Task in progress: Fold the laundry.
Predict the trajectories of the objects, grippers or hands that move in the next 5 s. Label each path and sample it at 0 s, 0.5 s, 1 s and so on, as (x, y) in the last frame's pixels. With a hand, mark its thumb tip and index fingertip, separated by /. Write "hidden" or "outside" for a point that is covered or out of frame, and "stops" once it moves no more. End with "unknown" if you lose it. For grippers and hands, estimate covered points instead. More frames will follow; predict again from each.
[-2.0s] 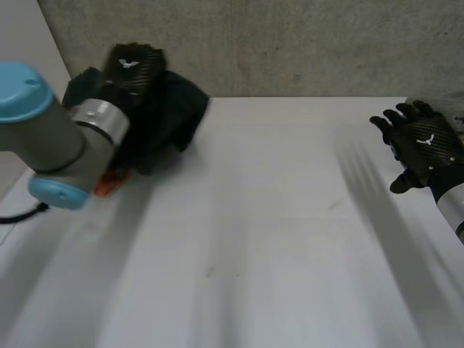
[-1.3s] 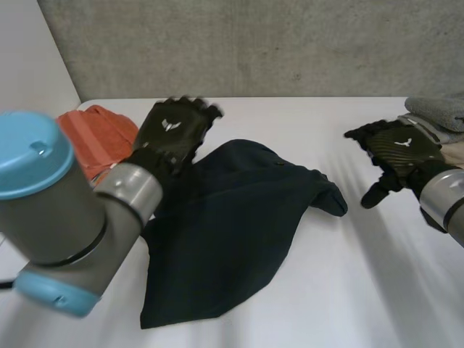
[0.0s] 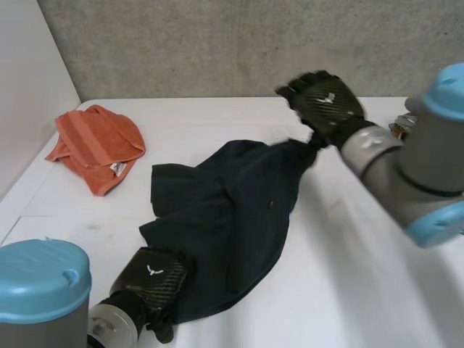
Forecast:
dark navy shorts: (225, 225) (227, 219) (229, 207) (230, 165) (228, 80) (251, 151) (259, 180) (258, 182) (257, 182) (255, 181) (253, 188)
left robot hand: (167, 339)/(193, 270) (174, 300)/(193, 256) (177, 241)/(190, 199) (178, 210)/(192, 167) outside (173, 45)/(161, 0) (178, 115)/(175, 72) (187, 232)/(200, 193) (184, 241)/(200, 207) (178, 223)/(194, 194) (172, 232)/(189, 204)
right robot hand: (308, 158)/(277, 91) (353, 244)/(321, 189) (325, 259)/(299, 213) (291, 239)/(274, 192) outside (319, 98)/(312, 28) (334, 144)/(323, 87) (360, 221)/(340, 184) (359, 231)/(338, 200) (352, 223)/(331, 196) (356, 229)/(332, 201)

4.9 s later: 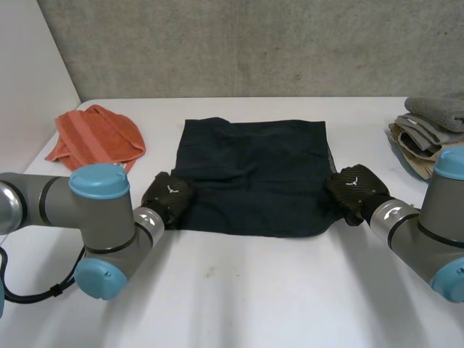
dark navy shorts: (254, 181) (250, 220) (250, 207) (271, 206) (292, 206) (292, 207) (278, 211) (264, 214) (256, 208) (251, 196) (274, 172)
left robot hand: (178, 221)/(194, 194) (149, 274)/(170, 241) (165, 168)/(175, 141) (160, 183)/(174, 138) (154, 197)/(172, 135) (166, 204)/(184, 142) (189, 205)/(206, 155) (212, 206)/(227, 169) (224, 201)/(247, 163) (228, 192)/(265, 144) (233, 182)/(279, 123)
right robot hand: (349, 222)/(328, 194) (383, 260)/(350, 228) (349, 196)/(327, 171) (371, 190)/(351, 164) (394, 185)/(376, 157) (385, 191)/(366, 156) (355, 204)/(332, 160) (325, 218)/(299, 164) (305, 218)/(280, 167) (290, 210)/(270, 169) (279, 203)/(262, 170)

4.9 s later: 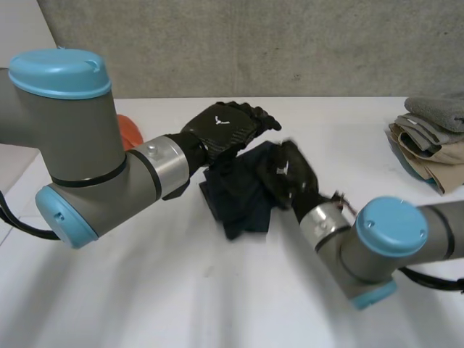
dark navy shorts: (246, 187) (384, 111) (438, 101) (436, 115) stops
orange towel: (98, 147) (98, 147) (98, 147) (98, 147) (98, 147) (134, 163) (193, 188) (253, 214) (257, 220) (251, 209) (272, 202)
left robot hand: (232, 185)/(280, 128) (235, 171)/(275, 102) (240, 172)/(278, 99) (245, 162)/(285, 84) (146, 140)/(177, 73) (128, 151)/(153, 89) (208, 181)/(237, 115) (288, 211)/(321, 141) (170, 203)/(194, 144) (148, 176)/(162, 139) (131, 163)/(140, 136)
right robot hand: (279, 203)/(262, 170) outside outside outside (362, 144)/(333, 72) (370, 158)/(343, 87) (383, 182)/(361, 110) (396, 205)/(378, 134) (326, 269)/(283, 197) (305, 228)/(278, 182) (411, 145)/(393, 121)

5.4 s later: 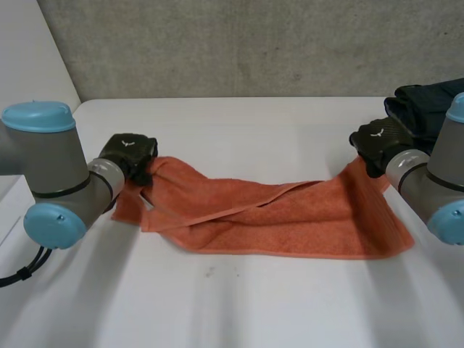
orange towel: (265, 214) (272, 213) (276, 211) (272, 209) (262, 205) (246, 188) (243, 106) (257, 167) (252, 184) (239, 147) (244, 129)
left robot hand: (147, 181)/(155, 156) (165, 204)/(179, 168) (181, 212)/(196, 176) (177, 189)/(188, 164) (160, 162)/(173, 136) (155, 147)/(169, 116) (142, 105)/(154, 74) (150, 160)/(162, 130) (140, 163)/(151, 137) (97, 109)/(106, 83) (101, 77)/(113, 48)
right robot hand: (371, 173)/(354, 146) (374, 209)/(348, 178) (374, 235)/(343, 201) (384, 228)/(346, 182) (359, 206)/(323, 152) (298, 165)/(283, 139) (319, 108)/(305, 78) (340, 180)/(319, 142) (367, 189)/(351, 160) (437, 120)/(431, 92) (407, 63)/(396, 32)

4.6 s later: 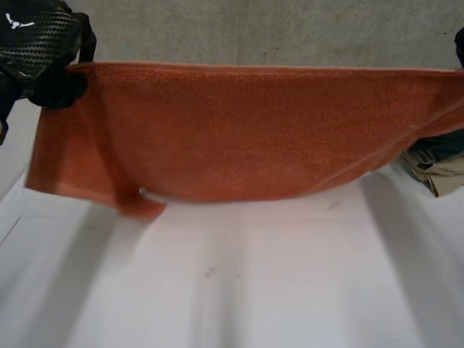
orange towel: (236, 130) (246, 129) (233, 109) (237, 139) (240, 169) (243, 199) (233, 117) (233, 129) (236, 178) (243, 205) (247, 207)
left robot hand: (80, 87)/(88, 59) (106, 74)/(119, 45) (107, 136)/(123, 107) (104, 155)/(119, 129) (100, 174)/(115, 151) (96, 192)/(110, 173) (90, 139)/(102, 111) (94, 165)/(104, 135) (90, 215)/(101, 186) (91, 215)/(112, 190) (122, 181)/(143, 149)
right robot hand: (463, 91)/(460, 58) (393, 57)/(380, 25) (371, 123)/(358, 96) (388, 143)/(370, 117) (404, 163)/(383, 138) (420, 183)/(395, 159) (398, 127)/(381, 98) (383, 151)/(368, 122) (386, 204)/(367, 176) (403, 212)/(380, 186) (389, 184)/(373, 154)

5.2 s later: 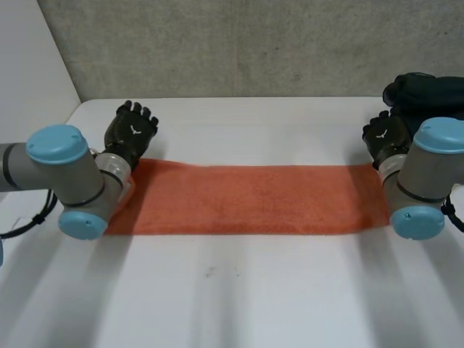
dark navy shorts: (432, 106) (428, 114) stops
orange towel: (245, 199) (243, 200) (240, 198) (237, 186) (233, 167) (231, 151) (235, 146) (238, 140) (238, 134) (236, 127) (234, 121)
left robot hand: (136, 159)/(157, 122) (119, 188)/(146, 139) (116, 175)/(139, 139) (101, 158)/(123, 126) (75, 147)/(101, 106) (57, 138)/(84, 93) (69, 141)/(90, 102) (81, 144)/(95, 112) (83, 129)/(95, 100) (79, 103)/(91, 72) (75, 76)/(88, 45)
right robot hand: (377, 165)/(365, 130) (382, 218)/(360, 165) (384, 227)/(359, 170) (381, 198)/(359, 149) (375, 151)/(357, 115) (370, 116)/(356, 90) (374, 133)/(358, 107) (377, 151)/(361, 124) (384, 137)/(368, 108) (394, 101)/(380, 70) (404, 65)/(391, 33)

